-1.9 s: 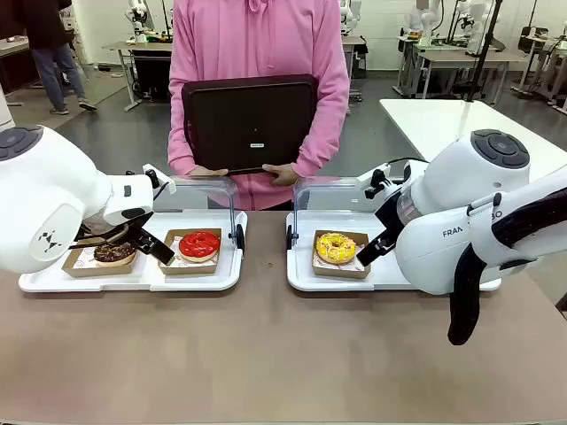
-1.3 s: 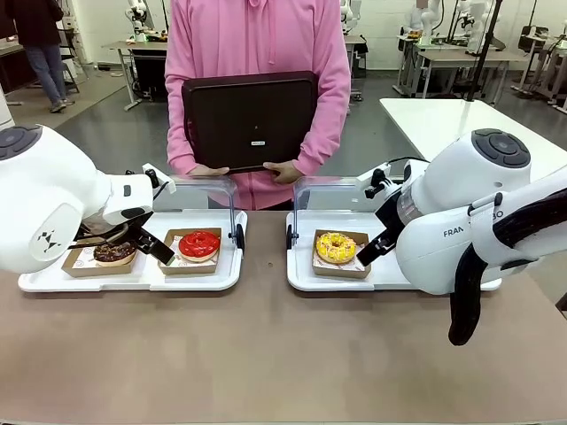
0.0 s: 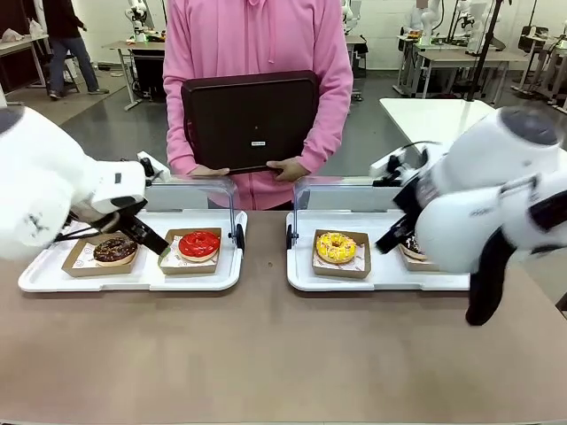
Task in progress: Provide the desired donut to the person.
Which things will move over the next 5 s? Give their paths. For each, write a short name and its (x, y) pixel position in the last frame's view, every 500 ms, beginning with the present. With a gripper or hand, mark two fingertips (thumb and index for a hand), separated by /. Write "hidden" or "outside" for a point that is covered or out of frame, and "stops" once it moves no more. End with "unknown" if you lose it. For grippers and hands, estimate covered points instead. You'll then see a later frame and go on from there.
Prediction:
dark brown serving tray: (250, 121) (254, 123) (254, 113) (248, 110) (240, 119) (233, 127) (233, 126) (235, 124) stops
hand on the left: (205, 163)/(229, 170) (202, 155)/(221, 160) (189, 128)/(209, 138) (178, 117)/(192, 129) (172, 125)/(173, 134) (165, 134)/(154, 139) (169, 130)/(157, 134) (175, 126)/(163, 131) (177, 128)/(166, 133) (177, 130)/(167, 135) (176, 133)/(165, 139)
hand on the right: (289, 158)/(268, 164) (310, 145)/(291, 150) (324, 123)/(304, 133) (321, 117)/(305, 130) (309, 127)/(303, 137) (297, 136)/(302, 145) (312, 147)/(321, 164) (325, 154)/(336, 176) (325, 155)/(336, 177) stops
robot's left gripper: (168, 255)/(139, 235) (100, 223)/(85, 201) outside outside stops
robot's right gripper: (405, 229)/(376, 250) (496, 201)/(481, 226) (539, 199)/(534, 225) (542, 192)/(538, 218) (535, 193)/(532, 219) (539, 192)/(535, 218) (538, 193)/(534, 220) (539, 194)/(535, 220) (539, 194)/(535, 220) (541, 193)/(537, 220) (459, 178)/(451, 211)

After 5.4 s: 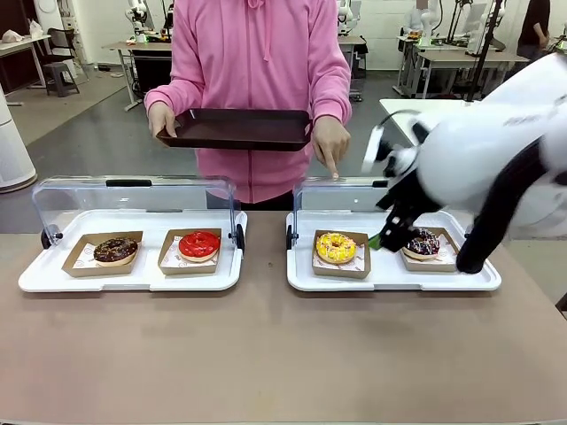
yellow donut in cardboard box: (341, 253) (341, 253) (341, 253) (341, 253) (341, 253) (345, 250) (368, 250) (391, 244) (415, 223) (434, 205) (434, 206)
hand on the right: (319, 158)/(336, 178) (318, 158)/(336, 177) (316, 158)/(336, 176) (316, 158)/(336, 177) (316, 158)/(336, 177) (317, 157)/(335, 177) (318, 157)/(332, 176) (318, 155)/(327, 173) (309, 149)/(318, 160) (303, 143)/(311, 150) (309, 139)/(317, 147)
robot's right gripper: (381, 208)/(371, 244) (362, 236)/(356, 271) (366, 241)/(361, 274) (363, 248)/(359, 276) (359, 256)/(357, 273) (361, 269)/(361, 272) (364, 262)/(364, 263) (426, 268)/(426, 269) (490, 231)/(490, 232) (484, 237)/(485, 238) (484, 237)/(485, 238)

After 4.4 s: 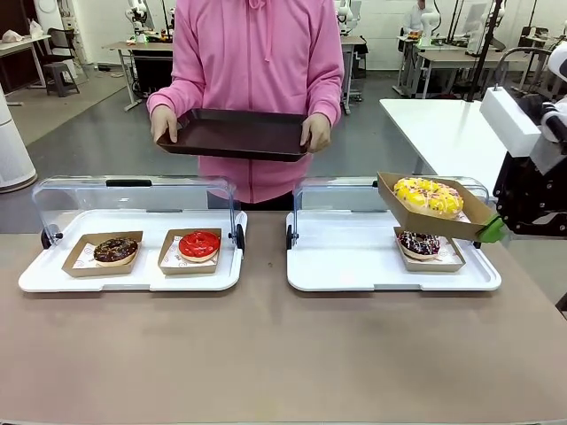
yellow donut in cardboard box: (434, 205) (434, 206) (433, 206) (433, 206) (433, 206) (433, 206) (430, 197) (403, 159) (313, 128) (290, 141) (293, 154)
dark brown serving tray: (237, 135) (241, 133) (245, 131) (249, 134) (253, 150) (257, 164) stops
hand on the left: (174, 142)/(161, 145) (176, 137)/(164, 141) (178, 132)/(166, 138) (179, 132)/(168, 138) (175, 150)/(164, 157) (174, 163)/(162, 171) (180, 158)/(167, 168) stops
hand on the right: (302, 144)/(310, 151) (308, 140)/(315, 148) (314, 135)/(321, 145) (322, 134)/(327, 145) (335, 147)/(339, 158) (347, 157)/(348, 169) stops
robot's right gripper: (485, 237)/(485, 238) (484, 237)/(485, 238) (484, 237)/(485, 238) (484, 237)/(485, 238) (484, 237)/(485, 238) (484, 237)/(485, 238) (484, 237)/(485, 238) (454, 189)/(454, 189) (333, 137)/(334, 137) (311, 153)/(311, 154) (317, 165)/(317, 166)

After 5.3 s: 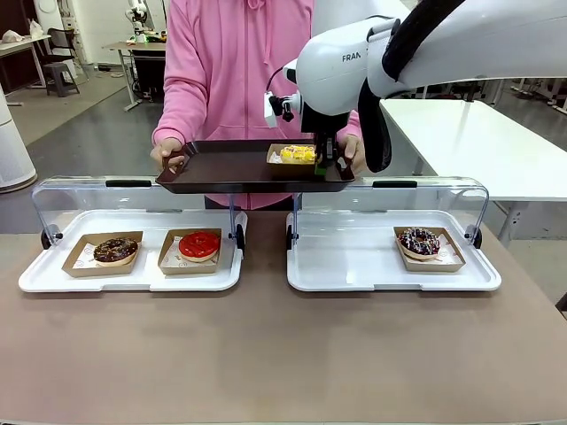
yellow donut in cardboard box: (296, 160) (296, 160) (296, 160) (295, 147) (288, 141) (288, 138) (287, 138) (289, 138) (290, 138) (294, 137) (301, 136)
dark brown serving tray: (258, 166) (258, 166) (258, 166) (257, 151) (252, 143) (254, 142) (255, 142) (256, 143) (257, 143) (262, 142) (269, 141)
hand on the left: (182, 158)/(168, 168) (182, 158)/(168, 168) (182, 158)/(168, 168) (172, 143)/(177, 152) (190, 138)/(182, 148) (189, 142)/(179, 152) (189, 143)/(178, 154) (190, 144)/(179, 154) (190, 144)/(180, 155) (173, 146)/(161, 160) (144, 151)/(128, 167)
hand on the right: (348, 157)/(348, 169) (348, 157)/(348, 169) (348, 157)/(349, 169) (343, 146)/(345, 158) (324, 137)/(327, 149) (320, 143)/(327, 150) (316, 151)/(328, 152) (318, 151)/(331, 152) (319, 151)/(332, 151) (323, 148)/(337, 150) (329, 145)/(343, 149)
robot's right gripper: (318, 159)/(321, 179) (318, 147)/(322, 176) (319, 141)/(324, 170) (321, 140)/(327, 168) (320, 138)/(325, 167) (320, 138)/(325, 167) (363, 113)/(375, 141) (467, 152)/(480, 183) (496, 175)/(496, 202) (495, 175)/(490, 201) (495, 174)/(490, 199)

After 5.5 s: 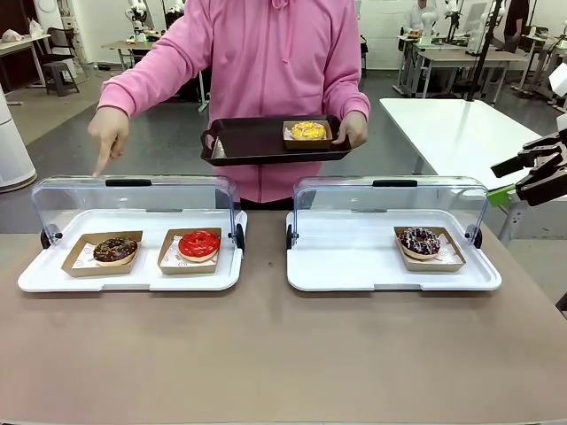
yellow donut in cardboard box: (307, 135) (313, 135) (307, 136) (297, 137) (294, 137) (290, 136) stops
dark brown serving tray: (276, 140) (282, 140) (276, 142) (266, 143) (262, 143) (259, 143) stops
hand on the left: (114, 155)/(95, 175) (116, 156)/(95, 175) (116, 155)/(95, 175) (117, 154)/(95, 175) (116, 152)/(95, 175) (116, 151)/(96, 175) (128, 158)/(95, 175) (132, 163)/(95, 175) (118, 154)/(95, 176) stops
hand on the right: (335, 143)/(349, 147) (341, 142)/(356, 146) (334, 144)/(349, 147) (324, 146)/(339, 149) (321, 146)/(337, 148) (318, 146)/(334, 148) stops
robot's left gripper: outside outside outside (12, 240)/(13, 207) (41, 289)/(51, 254) (51, 290)/(60, 257) (57, 281)/(65, 249) (68, 278)/(75, 251) (71, 279)/(76, 262) (75, 278)/(77, 272) (75, 273)/(75, 273)

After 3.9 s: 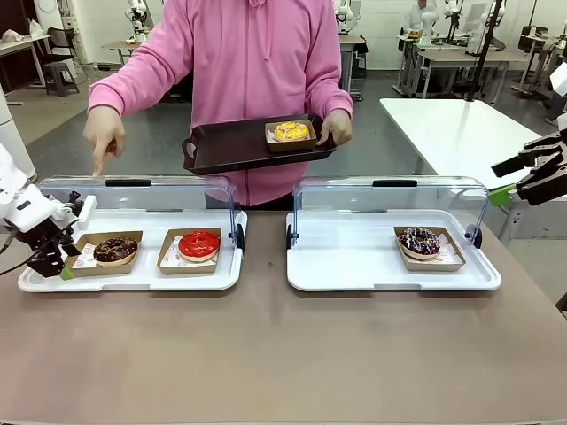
yellow donut in cardboard box: (290, 135) (289, 135) (288, 135) (288, 136) (289, 136) (291, 137) (294, 137) (293, 137) (295, 137) (299, 155) (299, 160)
chocolate donut in cardboard box: (104, 253) (103, 252) (102, 250) (85, 248) (45, 246) (17, 237) (8, 217) (4, 210) stops
dark brown serving tray: (259, 143) (258, 143) (257, 143) (256, 143) (257, 143) (259, 144) (262, 144) (261, 144) (261, 143) (259, 162) (259, 167)
hand on the left: (118, 154)/(95, 176) (118, 154)/(95, 176) (118, 155)/(95, 176) (118, 155)/(95, 175) (117, 155)/(95, 175) (129, 154)/(113, 173) (160, 151)/(155, 167) (189, 146)/(181, 154) (195, 141)/(187, 148) (181, 152)/(176, 166) (170, 154)/(173, 170)
hand on the right: (317, 143)/(334, 145) (317, 143)/(333, 145) (316, 143)/(332, 145) (316, 144)/(332, 145) (317, 144)/(333, 146) (318, 144)/(334, 146) (321, 144)/(337, 147) (321, 141)/(337, 148) (324, 134)/(339, 146) (339, 157)/(351, 164) (342, 165)/(354, 170)
robot's left gripper: (69, 280)/(76, 257) (75, 280)/(77, 271) (75, 273)/(75, 273) (61, 274)/(61, 274) (12, 275)/(12, 274) outside outside outside stops

